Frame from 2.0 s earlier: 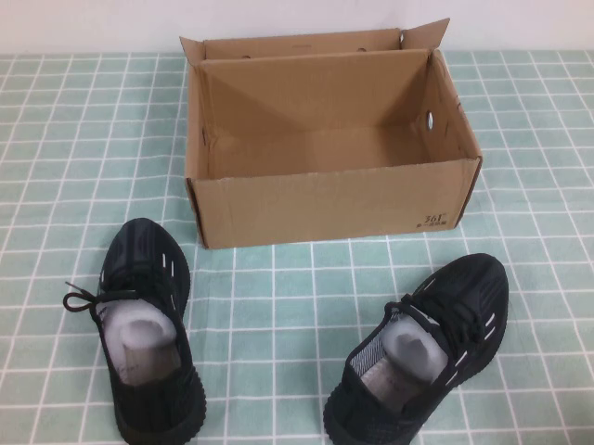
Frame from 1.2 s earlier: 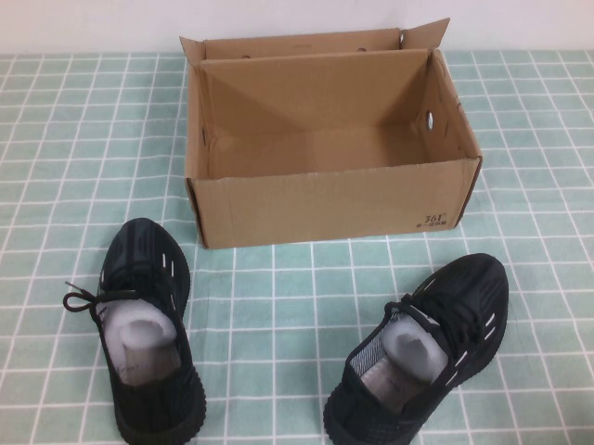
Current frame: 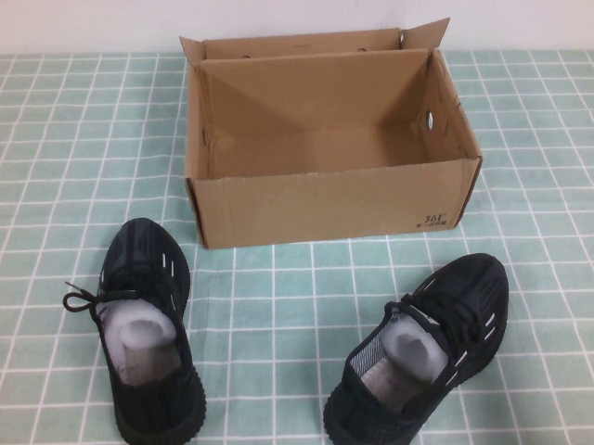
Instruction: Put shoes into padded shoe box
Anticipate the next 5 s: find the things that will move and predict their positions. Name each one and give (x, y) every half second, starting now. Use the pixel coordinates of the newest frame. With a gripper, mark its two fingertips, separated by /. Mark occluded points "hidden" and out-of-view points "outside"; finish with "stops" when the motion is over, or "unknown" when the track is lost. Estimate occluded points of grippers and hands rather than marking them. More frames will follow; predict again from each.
black sneaker with white stripes: (418, 352) (418, 352) (418, 352) (418, 352) (418, 352) (419, 352) (390, 334) (346, 183) (319, 112) (314, 110) (317, 123)
robot's right gripper: outside outside (538, 325)/(539, 325) (408, 307)/(433, 290) (404, 320)/(428, 303) (412, 319)/(421, 313) (425, 288)/(427, 287) (399, 96)/(402, 95) (345, 39)/(348, 38) (327, 57)/(330, 57) (323, 84)/(325, 83)

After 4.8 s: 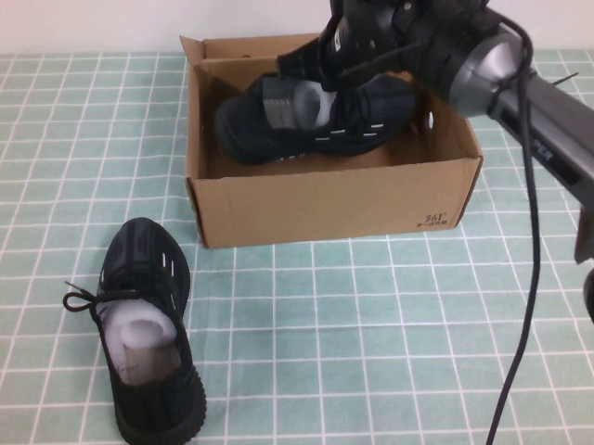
black sneaker with white stripes: (314, 117) (321, 133) (324, 133) stops
robot's right gripper: (325, 72)/(328, 72) (318, 92)/(320, 92) (314, 90)/(320, 89) (309, 68)/(341, 63) (372, 8)/(376, 7) (452, 6)/(453, 6) (561, 12)/(561, 12) outside outside outside outside

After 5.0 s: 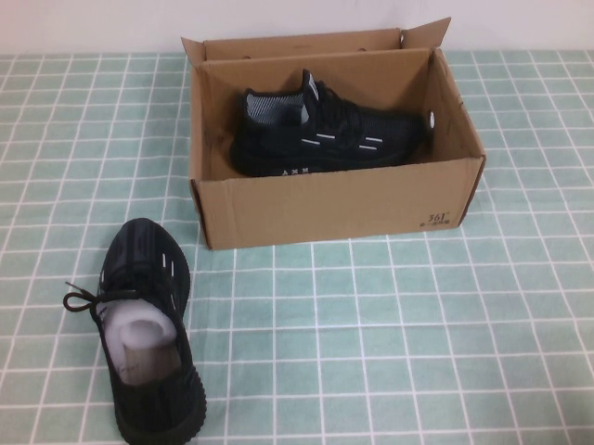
black sneaker with lace bow: (149, 334) (149, 334) (149, 334) (149, 334) (149, 334) (149, 334) (149, 334) (149, 334) (149, 334) (148, 339) (146, 350)
robot's left gripper: outside outside outside outside outside (85, 313)/(85, 313) (129, 298)/(139, 332) (134, 270)/(141, 307) (146, 282)/(150, 309) (145, 297)/(146, 298) (126, 287)/(127, 287)

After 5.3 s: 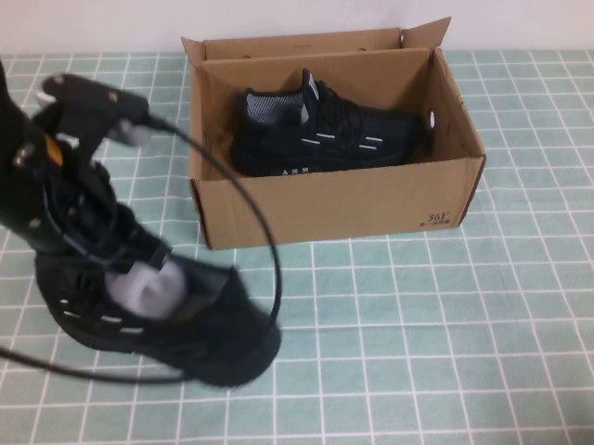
black sneaker with lace bow: (158, 313) (237, 217) (353, 107) (343, 89) (330, 109) (338, 121) (336, 132) (339, 133) (332, 152) (330, 159) (330, 163)
robot's left gripper: (140, 256)/(141, 256) (256, 137)/(257, 137) (358, 38)/(358, 38) (358, 31)/(358, 31) (359, 50)/(359, 50) (367, 60)/(367, 60) (371, 77)/(371, 77) (372, 81)/(373, 81) (366, 115)/(367, 114) (374, 118)/(387, 118) (332, 75)/(346, 79)

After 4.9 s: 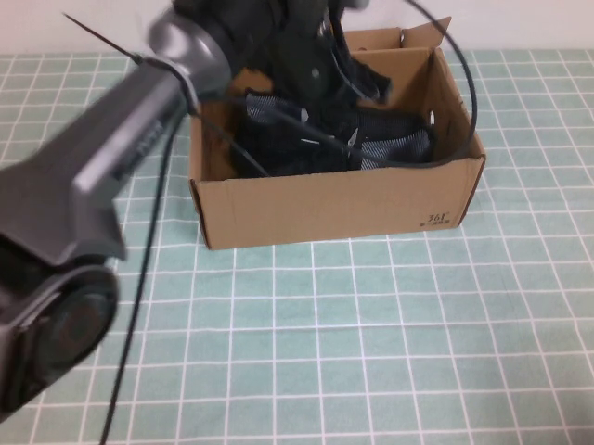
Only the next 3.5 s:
robot's left gripper: (340, 92)/(368, 97) (245, 87)/(245, 87) (63, 219)/(63, 219) (7, 283)/(7, 283) (102, 329)/(102, 329) outside outside outside

